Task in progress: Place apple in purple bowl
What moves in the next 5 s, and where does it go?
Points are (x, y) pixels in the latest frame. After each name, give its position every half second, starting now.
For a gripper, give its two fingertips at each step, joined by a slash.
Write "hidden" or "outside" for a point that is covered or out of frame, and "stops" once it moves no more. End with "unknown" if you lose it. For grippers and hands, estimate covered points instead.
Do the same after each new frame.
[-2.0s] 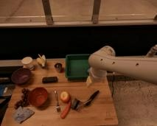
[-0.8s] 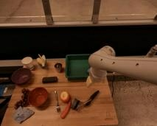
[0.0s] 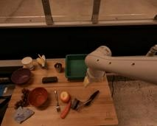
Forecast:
robot's right gripper: (85, 86)/(98, 80) (77, 87)/(90, 80) (73, 88)/(86, 81) (73, 90)/(84, 82) (65, 96)/(75, 85) (63, 98)/(72, 87) (59, 99)/(68, 88) (59, 100)/(68, 89) (59, 102)/(68, 91) (60, 102)/(66, 94) (63, 99)/(63, 98)

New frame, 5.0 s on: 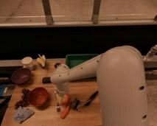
red-yellow apple: (65, 99) (65, 98) (63, 84) (54, 68) (47, 63) (44, 63) (39, 66) (33, 68) (30, 71) (26, 71) (22, 71)
robot's right gripper: (63, 99)/(63, 98) (63, 99)/(63, 98) (63, 85)/(63, 85) (54, 67)/(55, 67) (44, 63)/(45, 62) (44, 63)/(44, 63) (38, 67)/(39, 67) (31, 69)/(32, 68) (29, 72)/(30, 72) (26, 72)/(26, 72) (22, 72)/(23, 71)

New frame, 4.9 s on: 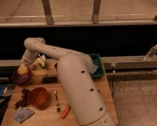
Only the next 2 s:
red-yellow apple: (23, 71) (21, 72) (20, 73) (22, 75) (25, 75)
robot's right gripper: (23, 72)/(23, 71) (18, 76)/(22, 72) (16, 79)/(23, 69) stops

